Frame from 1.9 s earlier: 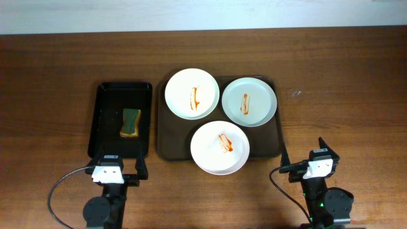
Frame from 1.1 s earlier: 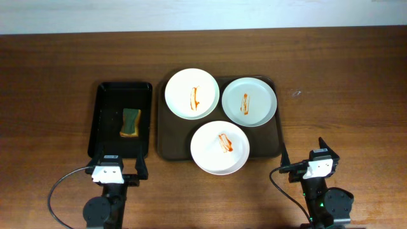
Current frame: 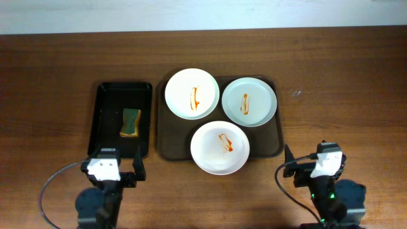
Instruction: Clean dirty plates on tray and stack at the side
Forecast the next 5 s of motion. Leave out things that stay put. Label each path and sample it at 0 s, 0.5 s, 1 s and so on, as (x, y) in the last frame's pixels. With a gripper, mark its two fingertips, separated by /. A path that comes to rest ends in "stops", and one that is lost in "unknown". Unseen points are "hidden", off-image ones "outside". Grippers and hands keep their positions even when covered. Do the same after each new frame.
robot's left gripper: (104, 146)/(139, 146) (100, 140)/(136, 140) (108, 125)/(142, 125) (120, 121)/(141, 120) (133, 124)/(133, 124) (119, 116)/(140, 115) (122, 117)/(140, 116) (130, 118)/(133, 118) stops
robot's right gripper: (287, 146)/(321, 142) (273, 141)/(303, 137) (264, 142)/(285, 140) (251, 144)/(265, 143) (250, 145)/(264, 144) (250, 145)/(264, 144) (250, 145)/(264, 144) (250, 145)/(264, 144) (250, 145)/(264, 144) (253, 144)/(264, 144) (249, 146)/(259, 146)

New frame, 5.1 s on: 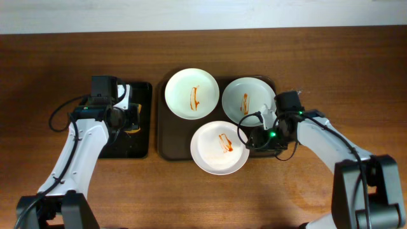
green and yellow sponge: (133, 118) (136, 118) (140, 107) (139, 105) (136, 110) (132, 114) (173, 124) (226, 136) (216, 132) (189, 123) (175, 119)
pinkish white plate: (220, 148) (218, 147) (217, 144) (217, 143) (217, 143) (217, 143) (217, 143) (217, 143) (221, 142) (227, 141) (234, 136)
robot's left gripper: (132, 119)/(132, 119) (136, 119)/(136, 119) (141, 119)/(141, 119) (136, 88)/(136, 88) (136, 88)/(136, 88) (130, 115)/(130, 115) (168, 116)/(168, 116) (235, 135)/(235, 135) (218, 133)/(218, 133) (193, 128)/(193, 128) (164, 119)/(164, 119)
robot's right gripper: (247, 147)/(256, 147) (243, 145)/(245, 145) (244, 142)/(244, 142) (243, 140)/(243, 140) (243, 140)/(243, 140) (243, 140)/(243, 140) (243, 140)/(243, 140) (244, 140)/(244, 140) (244, 141)/(244, 141) (248, 143)/(248, 143) (278, 120)/(278, 120)

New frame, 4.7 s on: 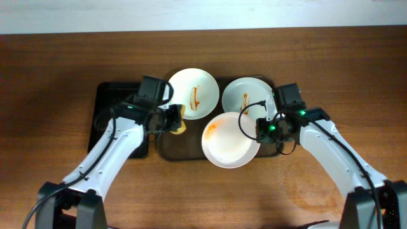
green and yellow sponge: (177, 120) (172, 119) (167, 119) (165, 118) (165, 118) (165, 118) (161, 117) (156, 116) (158, 117) (202, 121) (233, 128)
pinkish white plate: (231, 140) (237, 133) (243, 126) (262, 123) (288, 121) (314, 120) (318, 120) stops
pale blue plate: (249, 102) (249, 102) (249, 102) (249, 102) (249, 102) (249, 102) (249, 102) (249, 102) (241, 116) (233, 122) (228, 125)
cream white plate: (192, 94) (192, 94) (192, 94) (192, 94) (192, 94) (192, 94) (192, 94) (192, 94) (192, 94) (187, 94) (184, 94)
robot's left gripper: (177, 120)/(177, 120) (164, 119)/(164, 119) (164, 119)/(164, 119) (164, 119)/(164, 119) (164, 119)/(164, 119) (164, 119)/(164, 119) (156, 118)/(156, 118) (154, 117)/(154, 117) (154, 117)/(154, 117) (201, 114)/(201, 114) (234, 130)/(234, 130)
robot's right gripper: (260, 134)/(260, 134) (267, 122)/(267, 122) (254, 111)/(254, 111) (270, 105)/(270, 105) (349, 120)/(349, 120) (319, 117)/(323, 121) (236, 106)/(261, 100) (263, 111)/(281, 119) (265, 131)/(267, 133) (253, 135)/(254, 136) (253, 136)/(254, 136)

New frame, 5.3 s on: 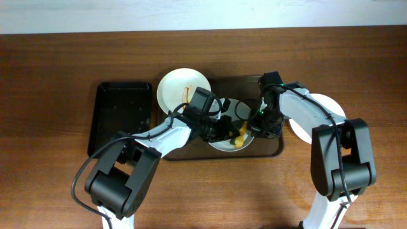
green and yellow sponge: (238, 134) (214, 121) (216, 124) (217, 128) (198, 123) (174, 121) (172, 121) (172, 121) (171, 121) (164, 119) (157, 118)
pale blue plate: (228, 125) (228, 125) (228, 126) (228, 127) (230, 126) (244, 114) (253, 104) (281, 100) (325, 110) (323, 113) (321, 116)
robot's left gripper: (239, 134)/(239, 134) (212, 125)/(212, 125) (199, 115)/(199, 115) (217, 129)/(217, 129) (196, 118)/(196, 118) (170, 120)/(170, 120) (170, 120)/(170, 120) (170, 120)/(170, 120) (170, 120)/(170, 120) (149, 115)/(149, 115) (149, 115)/(149, 115)
robot's right gripper: (253, 136)/(254, 136) (253, 136)/(254, 136) (253, 137)/(254, 137) (254, 137)/(254, 137) (253, 137)/(253, 137) (280, 111)/(280, 111) (282, 99)/(283, 99) (319, 104)/(319, 104) (339, 116)/(351, 126) (244, 100)/(268, 99) (218, 86)/(237, 84)

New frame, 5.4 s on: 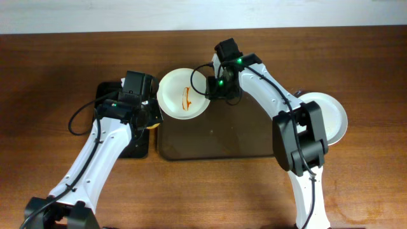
green and yellow sponge: (152, 116) (169, 119) (186, 121) (201, 124) (203, 126) (198, 123) (202, 126) (179, 118) (158, 120) (143, 122) (137, 120)
cream white plate: (184, 94) (189, 103) (194, 113) (198, 121) (198, 121) (198, 121) (198, 122) (197, 122) (202, 118) (223, 109) (256, 98)
robot's left gripper: (149, 115)/(149, 115) (149, 115)/(149, 115) (175, 110)/(175, 110) (204, 127)/(204, 127) (200, 123)/(200, 123) (193, 125)/(193, 125) (205, 127)/(205, 127) (174, 125)/(174, 125) (160, 119)/(160, 119) (140, 122)/(140, 122) (134, 121)/(134, 121)
robot's right gripper: (206, 96)/(215, 96) (212, 100)/(213, 100) (224, 122)/(224, 122) (224, 122)/(224, 122) (224, 122)/(224, 122) (225, 123)/(225, 123) (225, 123)/(225, 123) (224, 123)/(224, 123) (223, 119)/(223, 119) (256, 91)/(256, 91) (266, 81)/(267, 81)

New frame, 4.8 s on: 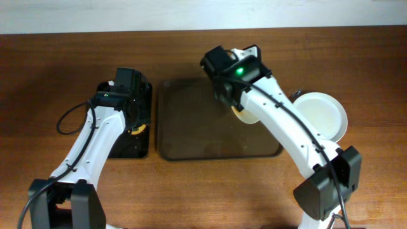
green and yellow sponge: (137, 122) (137, 117) (134, 115) (131, 116) (135, 119) (136, 121) (137, 121) stops
cream white plate: (251, 101) (264, 95) (306, 102) (317, 118) stops
robot's left gripper: (134, 121)/(134, 121) (134, 117)/(134, 117) (126, 114)/(126, 114) (137, 115)/(137, 115) (139, 121)/(139, 121) (136, 108)/(136, 108) (129, 117)/(144, 117) (140, 125)/(147, 125) (128, 119)/(145, 118) (142, 120)/(142, 120) (122, 108)/(149, 109)
robot's right gripper: (269, 85)/(269, 85) (284, 83)/(284, 83) (357, 117)/(357, 117) (322, 101)/(342, 109) (307, 104)/(326, 109) (307, 104)/(326, 109) (308, 104)/(326, 110) (308, 105)/(326, 110) (308, 105)/(326, 110) (308, 105)/(326, 111) (300, 98)/(331, 104)

